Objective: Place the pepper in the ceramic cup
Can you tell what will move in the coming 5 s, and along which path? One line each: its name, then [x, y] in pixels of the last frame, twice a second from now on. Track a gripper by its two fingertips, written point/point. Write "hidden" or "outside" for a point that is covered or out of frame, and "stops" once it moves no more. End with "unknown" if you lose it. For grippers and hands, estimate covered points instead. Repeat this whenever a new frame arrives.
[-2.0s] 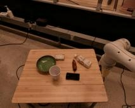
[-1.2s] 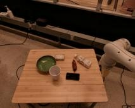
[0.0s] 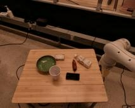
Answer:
robot's right gripper: [103, 77]/[100, 65] [104, 76]/[100, 63] [104, 71]/[98, 59] [102, 70]/[96, 58] [94, 68]/[86, 58] [93, 68]/[84, 59] [90, 65]/[80, 59] [86, 65]/[76, 60] [83, 65]/[73, 61] [81, 67]/[71, 63] [80, 69]/[71, 65]

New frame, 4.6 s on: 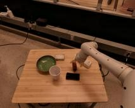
dark red pepper: [74, 65] [74, 65] [74, 65] [74, 65] [74, 65] [74, 65] [74, 65] [75, 65] [74, 61] [70, 56] [63, 56]
robot's right gripper: [80, 67]/[71, 63] [80, 69]/[70, 66] [80, 70]/[70, 66] [81, 69]/[71, 64] [80, 67]/[71, 63] [78, 66]/[69, 63] [79, 66]/[69, 64] [78, 66]/[72, 65] [75, 63]/[73, 62] [75, 53]/[71, 52] [65, 53]/[59, 52]

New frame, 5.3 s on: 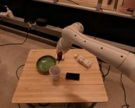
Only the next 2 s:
dark red pepper: [60, 56] [59, 56] [55, 59] [53, 62] [52, 65]
robot's right gripper: [62, 54]/[58, 54] [59, 54]/[58, 54] [55, 58]/[54, 58] [53, 60]/[52, 60] [53, 63]/[50, 63]

